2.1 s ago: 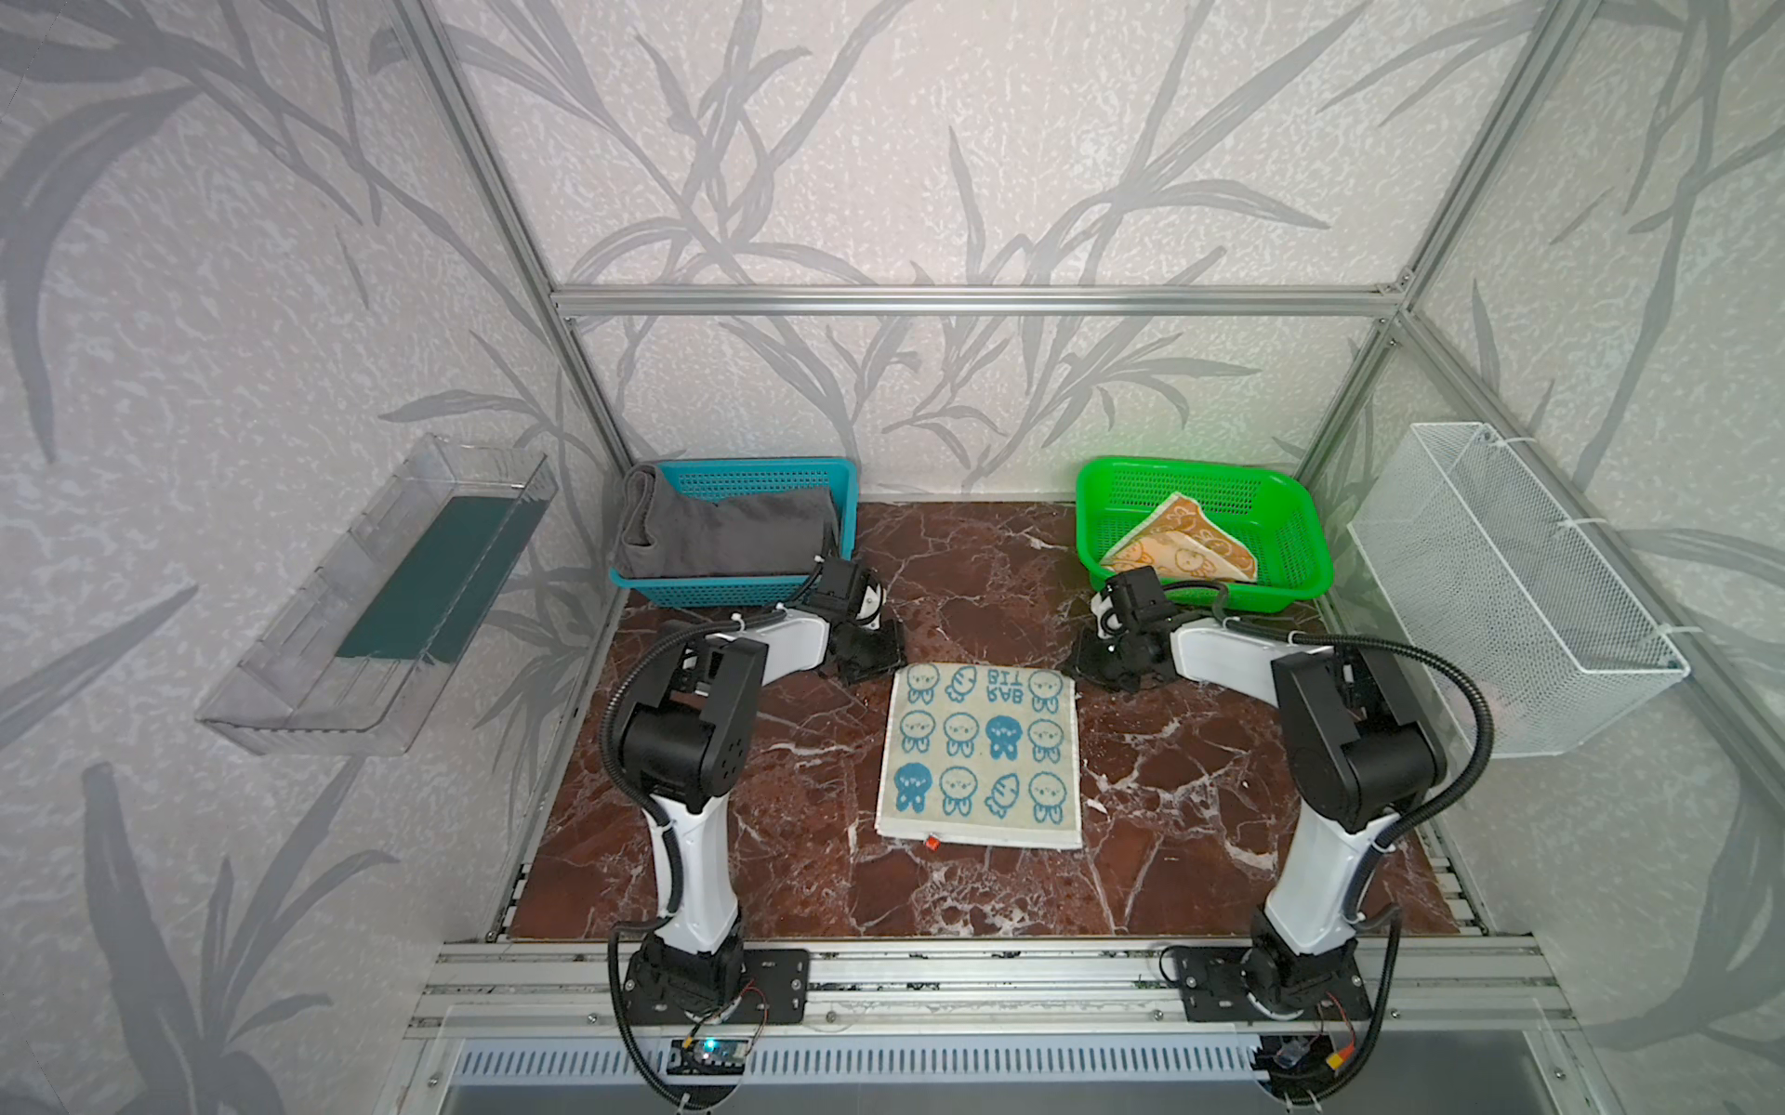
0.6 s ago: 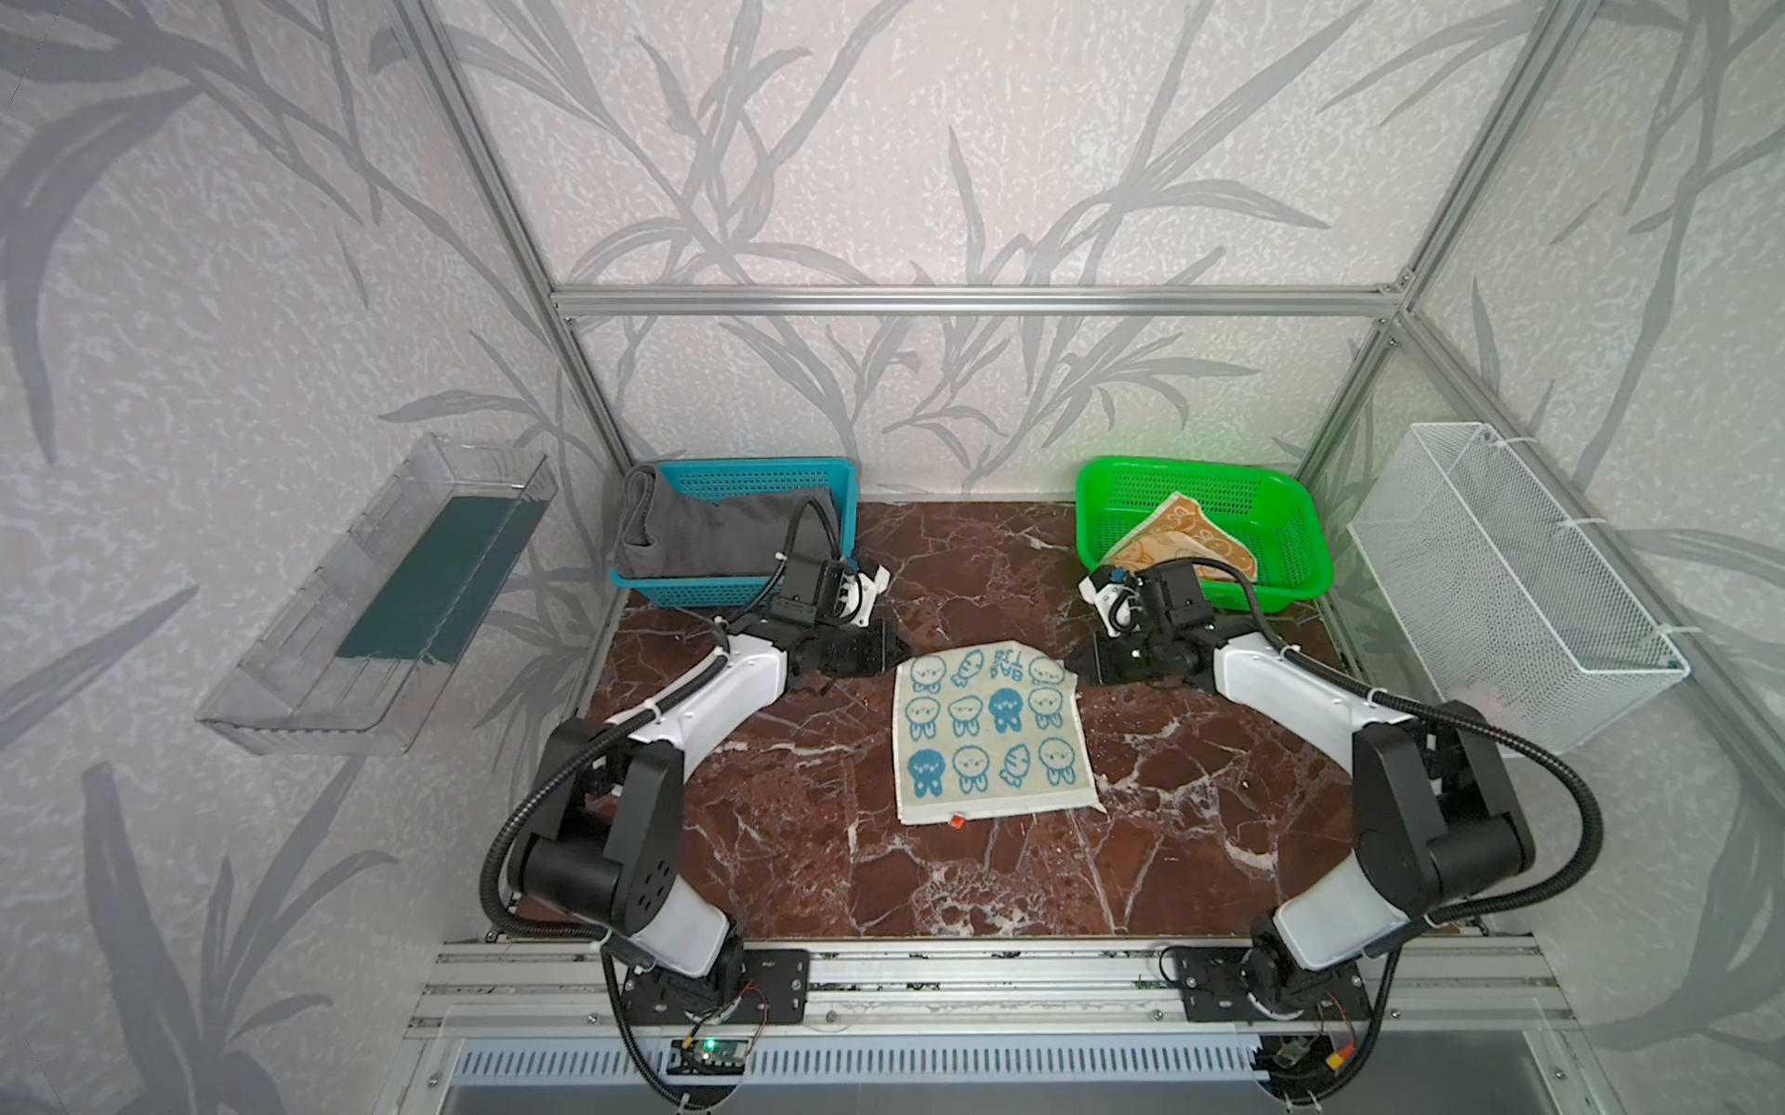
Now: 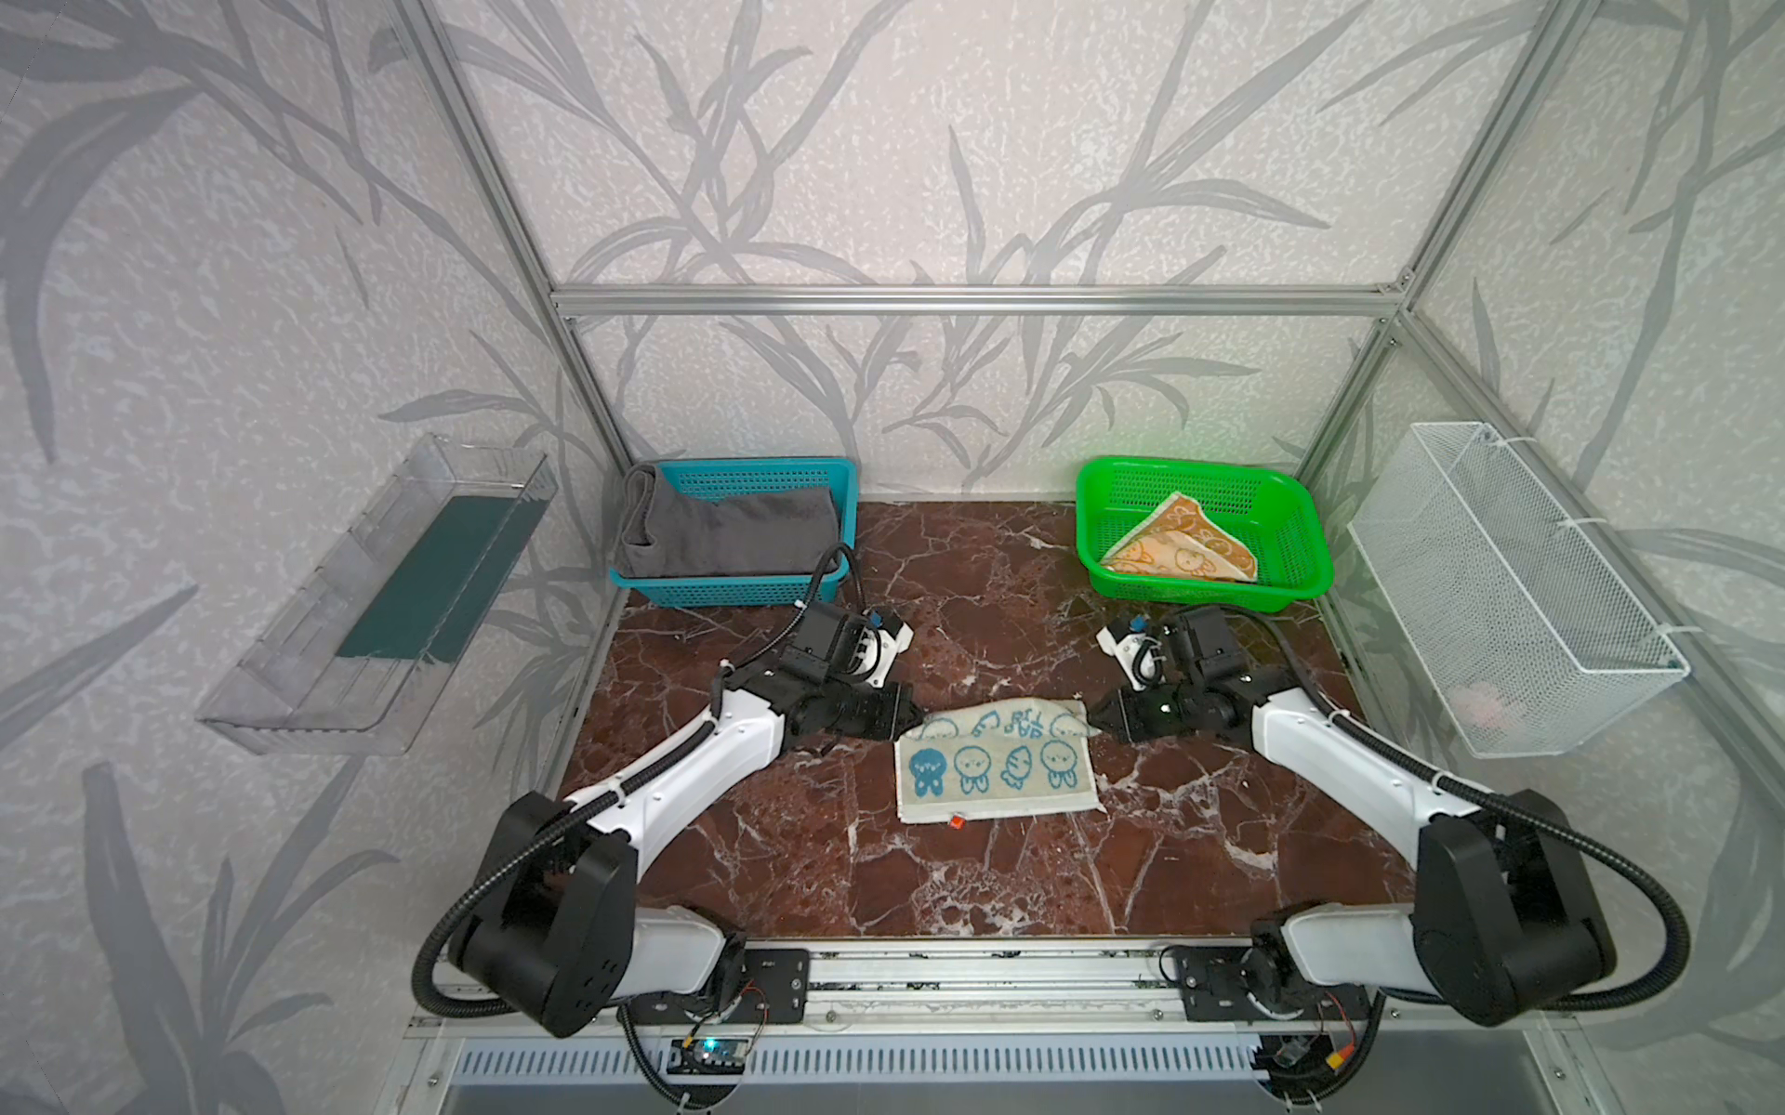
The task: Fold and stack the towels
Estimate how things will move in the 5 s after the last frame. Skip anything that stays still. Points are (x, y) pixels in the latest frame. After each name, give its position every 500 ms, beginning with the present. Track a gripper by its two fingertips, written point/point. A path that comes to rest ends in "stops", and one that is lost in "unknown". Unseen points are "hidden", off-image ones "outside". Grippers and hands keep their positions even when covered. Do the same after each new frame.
robot's left gripper: (920, 719)/(921, 719) (907, 762)/(908, 762) (906, 782)/(908, 782) (874, 781)/(914, 778) (909, 783)/(927, 780) (911, 789)/(921, 788) (914, 756)/(926, 755) (875, 740)/(897, 737) (793, 715)/(851, 696) (808, 729)/(865, 707) (851, 738)/(900, 710)
robot's right gripper: (1089, 720)/(1090, 720) (1090, 763)/(1091, 763) (1092, 783)/(1096, 782) (1092, 776)/(1112, 774) (1049, 783)/(1055, 782) (1054, 800)/(1056, 800) (1034, 752)/(1061, 729) (998, 803)/(1007, 754) (978, 815)/(978, 767) (974, 779)/(974, 777) (974, 771)/(974, 768)

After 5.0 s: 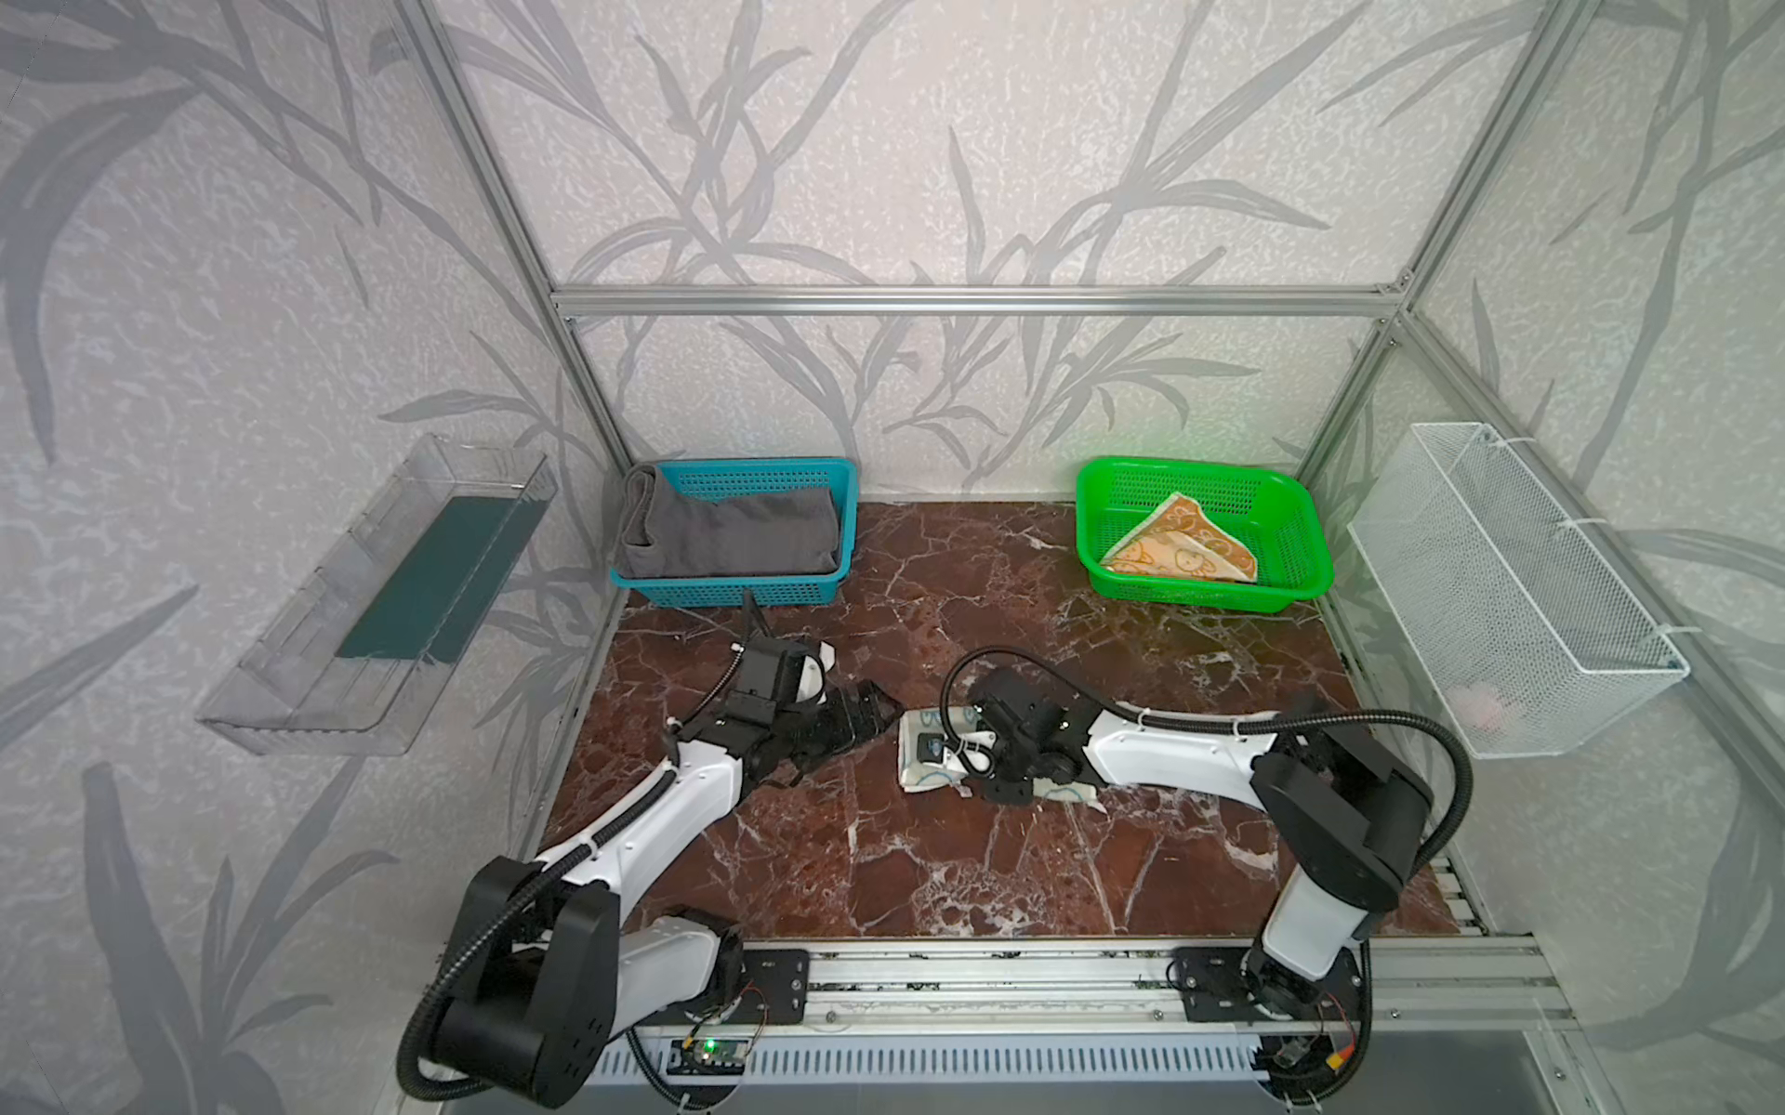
cream towel with blue print: (996, 755) (999, 747) (999, 747) (996, 747) (996, 749) (971, 732) (951, 640) (901, 549) (837, 527) (798, 524) (782, 534)
robot's left gripper: (851, 738)/(900, 710) (879, 747)/(917, 712) (916, 748)/(941, 721) (932, 735)/(936, 730) (929, 739)/(933, 736) (927, 728)/(931, 726) (925, 616)/(930, 616) (886, 509)/(892, 510) (789, 495)/(797, 497) (727, 509)/(737, 511) (709, 540)/(721, 542)
robot's right gripper: (974, 771)/(974, 768) (971, 748)/(971, 744) (967, 747)/(968, 744) (968, 783)/(972, 751) (958, 757)/(958, 756) (974, 786)/(980, 780) (976, 734)/(1021, 676) (987, 735)/(1035, 678) (988, 742)/(1037, 687) (983, 749)/(1030, 693) (974, 737)/(1021, 680)

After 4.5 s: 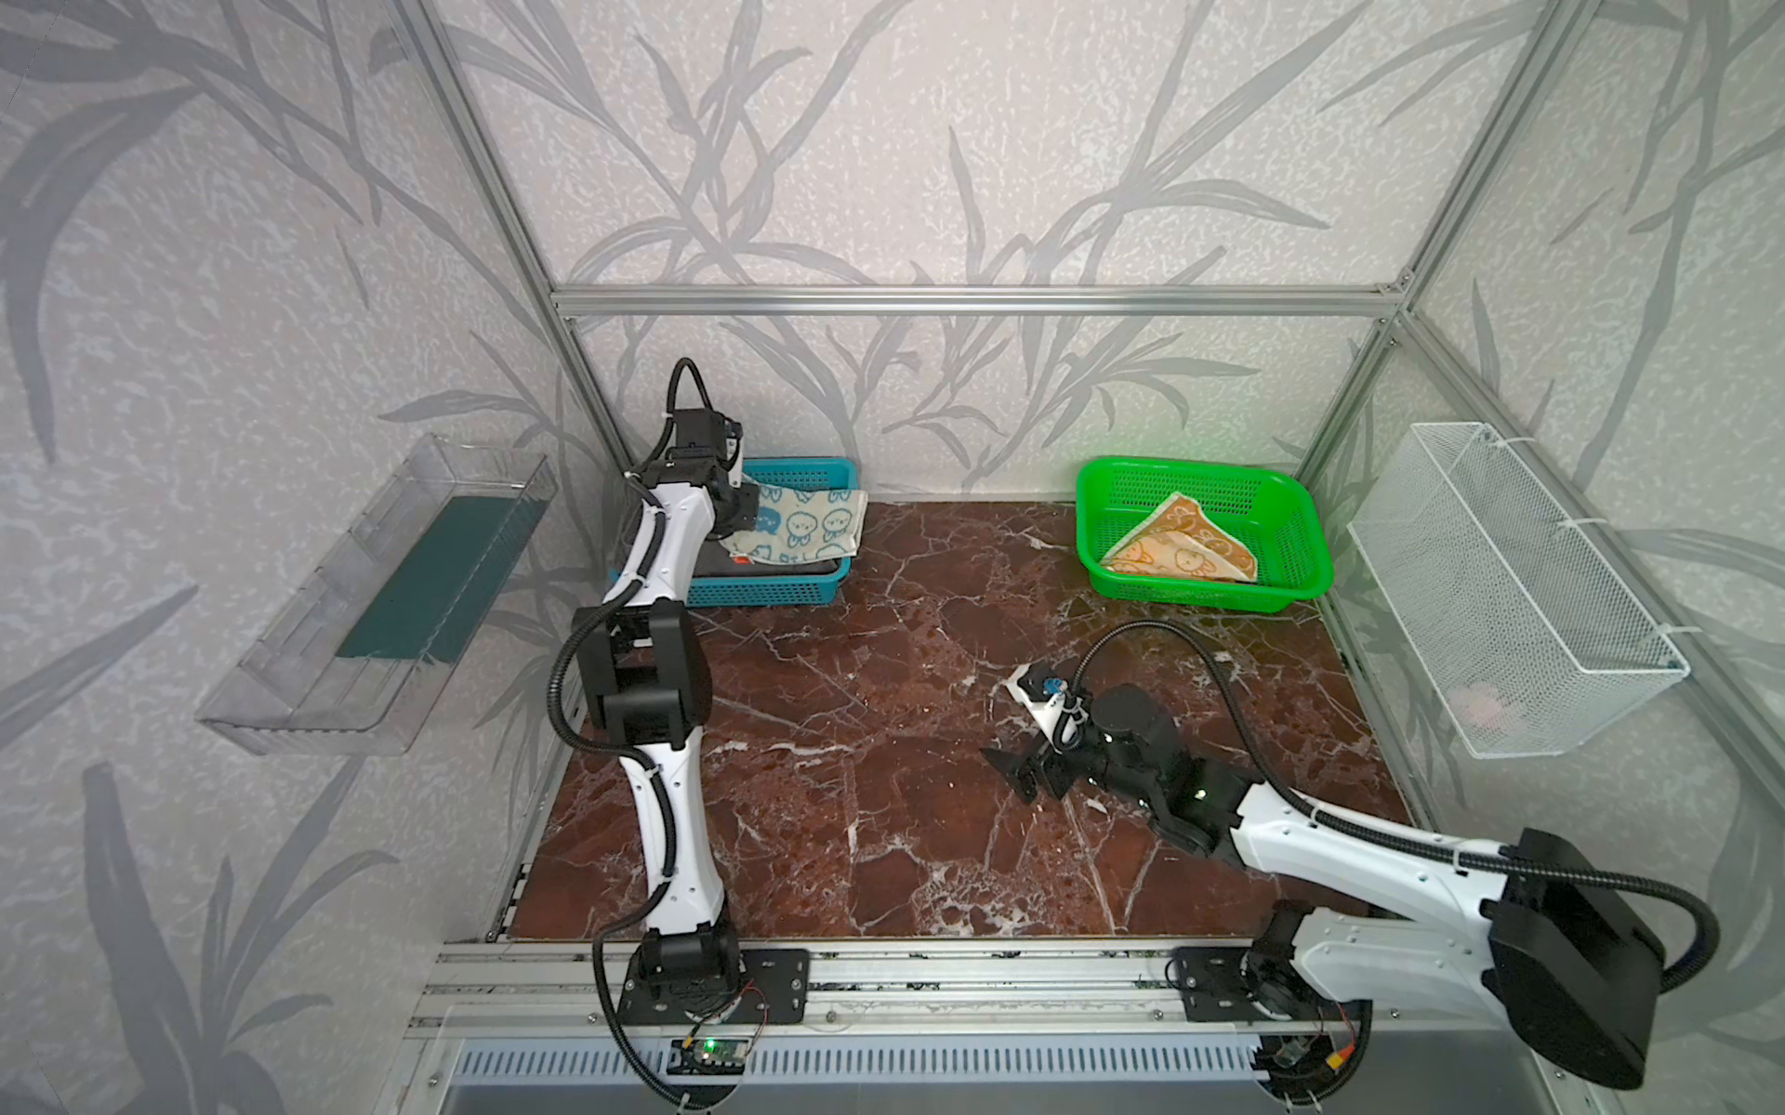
cream towel with blue print: (798, 524) (782, 534) (767, 544) stops
orange patterned towel: (1180, 544) (1180, 544) (1180, 544) (1180, 544) (1180, 544) (1180, 544) (1180, 544) (1179, 545) (1173, 552) (1140, 547) (1077, 513)
robot's left gripper: (727, 509)/(737, 510) (709, 540)/(721, 542) (697, 529)/(710, 532) (668, 522)/(715, 530) (695, 479)/(750, 479) (790, 490)/(853, 496) (802, 591)/(866, 603) (796, 615)/(861, 625) (797, 615)/(862, 624) (796, 588)/(861, 596) (826, 579)/(886, 600)
robot's right gripper: (983, 749)/(1030, 693) (974, 737)/(1021, 680) (973, 740)/(1020, 684) (986, 722)/(1037, 670) (1100, 591)/(1172, 581) (1136, 540)/(1194, 546) (1122, 559)/(1162, 564) (1126, 573)/(1144, 576) (1146, 573)/(1148, 573) (1167, 504)/(1168, 504) (1073, 439)/(1075, 438)

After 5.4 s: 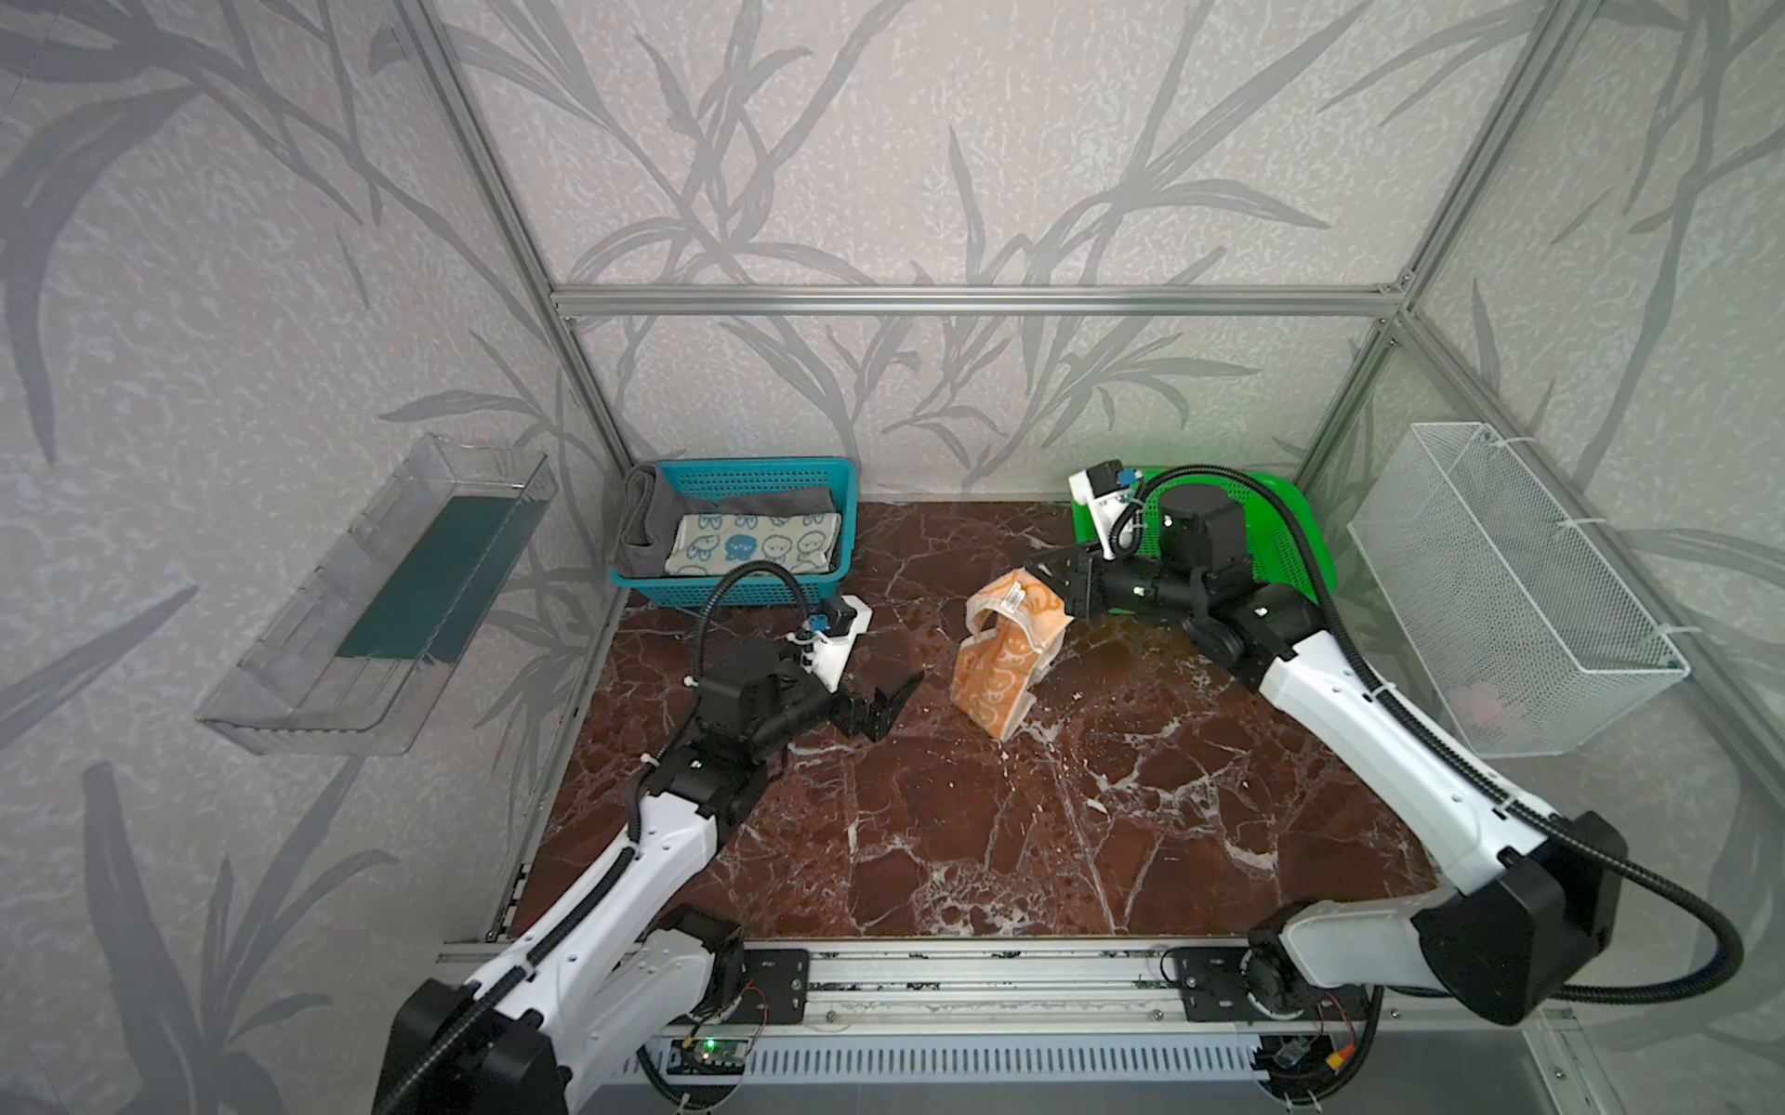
orange patterned towel: (1010, 652) (1024, 700) (1046, 719) stops
robot's left gripper: (868, 627)/(921, 675) (921, 675)/(963, 732) (948, 654)/(983, 713) (927, 638)/(969, 694) (860, 625)/(914, 672) (863, 633)/(915, 680) (866, 637)/(917, 684) (908, 641)/(948, 701) (993, 647)/(1009, 716) (1012, 650)/(1017, 698) (1017, 655)/(1019, 695)
robot's right gripper: (1027, 561)/(1028, 561) (1065, 657)/(1066, 658) (1107, 711)/(1141, 717) (1045, 726)/(1071, 707) (1037, 743)/(1065, 725) (1051, 728)/(1060, 722) stops

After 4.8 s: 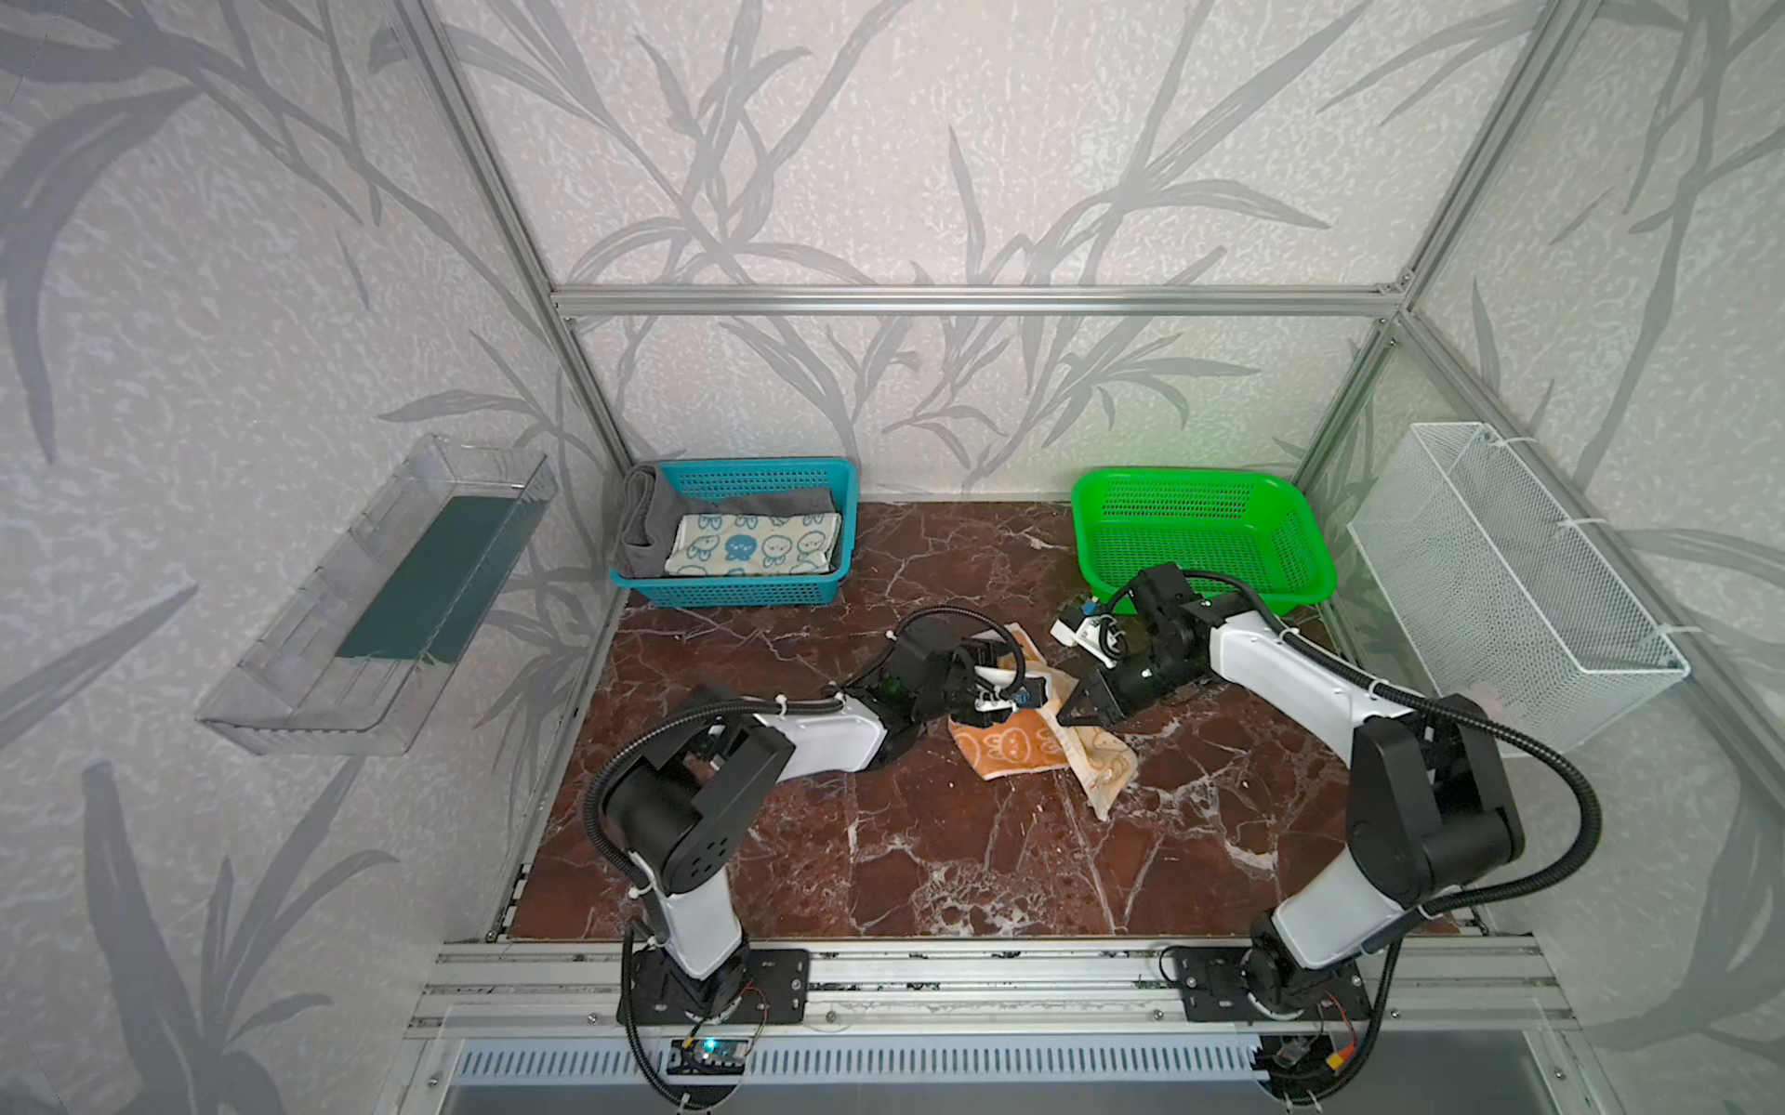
robot's left gripper: (1020, 649)/(1023, 692) (1018, 657)/(1020, 690) (1023, 652)/(1026, 684) (1029, 655)/(1034, 693) (1030, 664)/(1034, 696) (1032, 671)/(1034, 693) (1021, 687)/(1021, 689) (1001, 683)/(1002, 684) (987, 676)/(988, 678) stops
robot's right gripper: (1060, 721)/(1061, 721) (1059, 722)/(1060, 722) (1059, 721)/(1060, 721) (1061, 720)/(1061, 720) (1059, 719)/(1059, 719) (1057, 717)/(1057, 717) (1064, 709)/(1088, 703) (1125, 750)/(1150, 712) (1083, 834)/(1084, 787) (1074, 821)/(1078, 788) (1062, 802)/(1067, 774)

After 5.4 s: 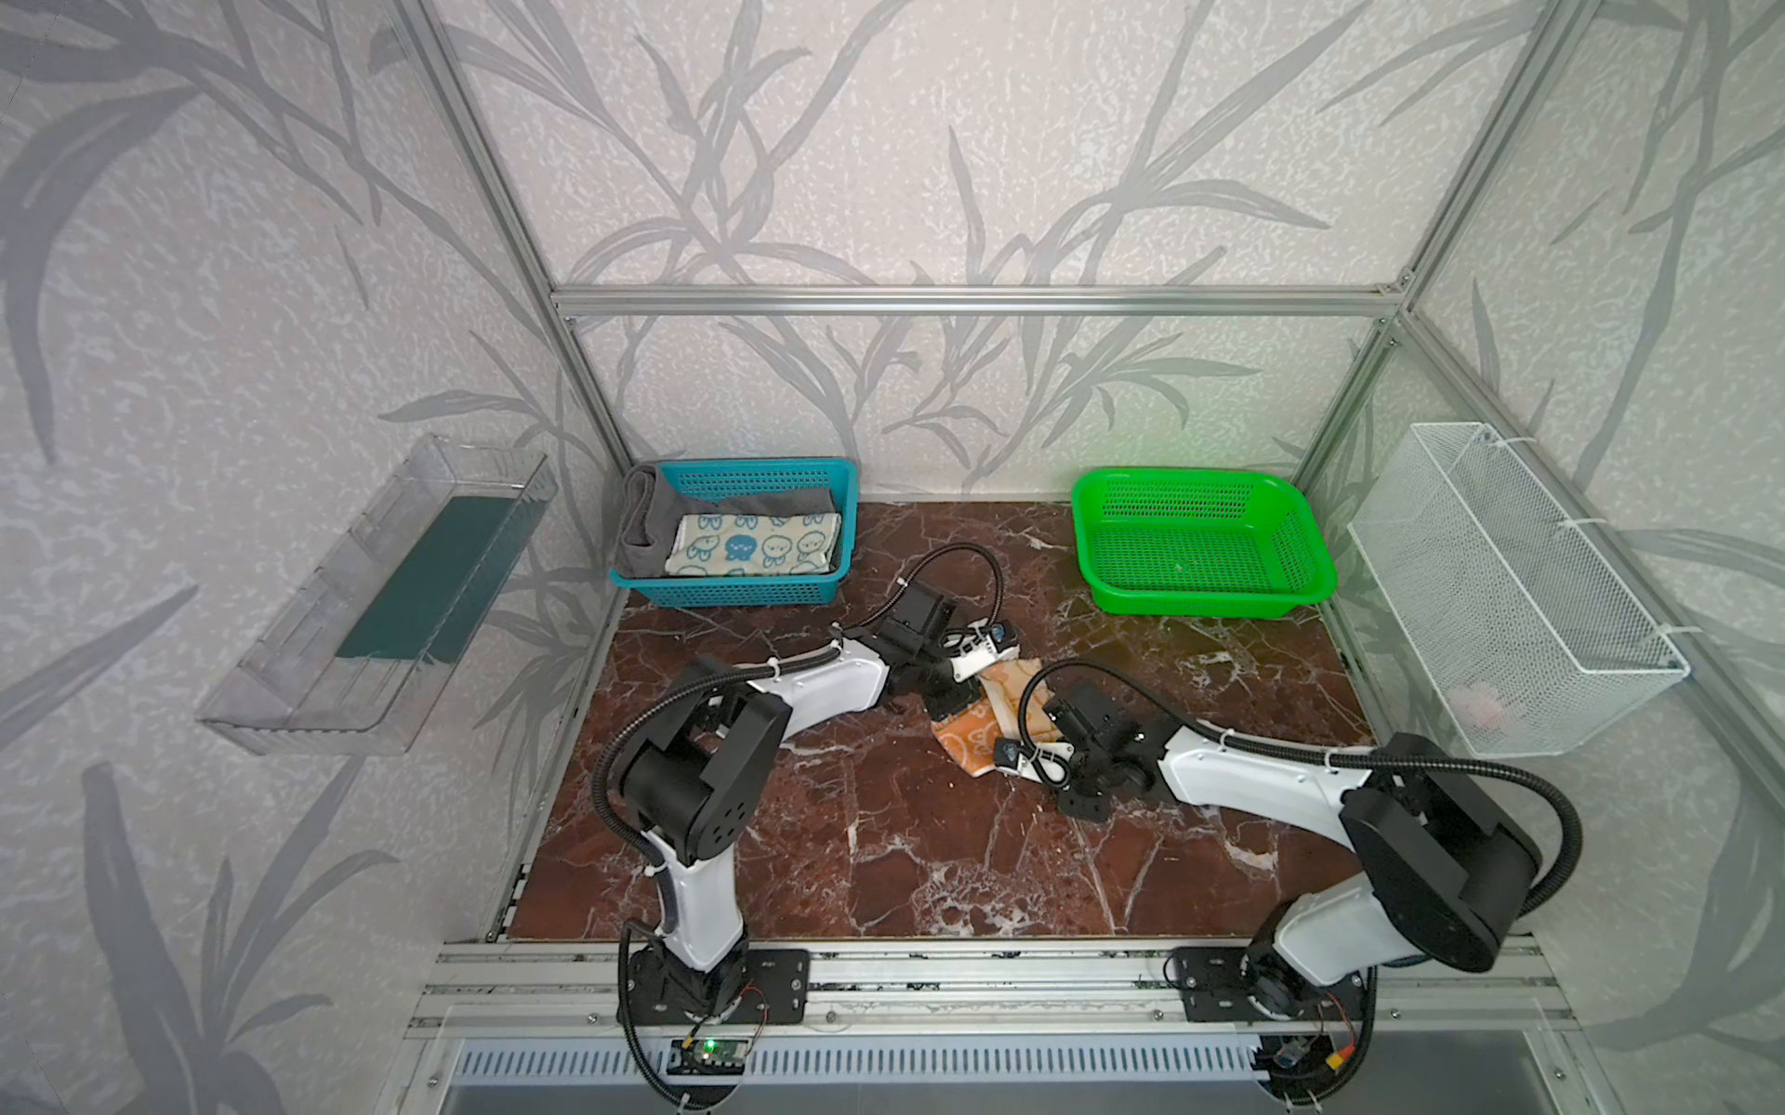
orange patterned towel: (1010, 719) (1007, 716) (951, 691) (968, 708) (965, 708) (960, 708) (965, 714) (971, 721) stops
robot's left gripper: (977, 685)/(977, 687) (978, 675)/(978, 676) (970, 603)/(971, 604) (988, 637)/(988, 638) (960, 629)/(961, 630) (933, 638)/(934, 639) (924, 687)/(925, 688) (910, 718)/(911, 718) (925, 747)/(926, 748) stops
robot's right gripper: (1056, 790)/(1058, 775) (1069, 766)/(1069, 765) (1090, 681)/(1091, 678) (1090, 731)/(1097, 720) (1032, 731)/(1033, 731) (1003, 725)/(1004, 725) (1028, 676)/(1029, 676) (1035, 694)/(1037, 692) (1012, 795)/(1023, 763) (1004, 805)/(1022, 782) (1003, 802)/(1026, 784)

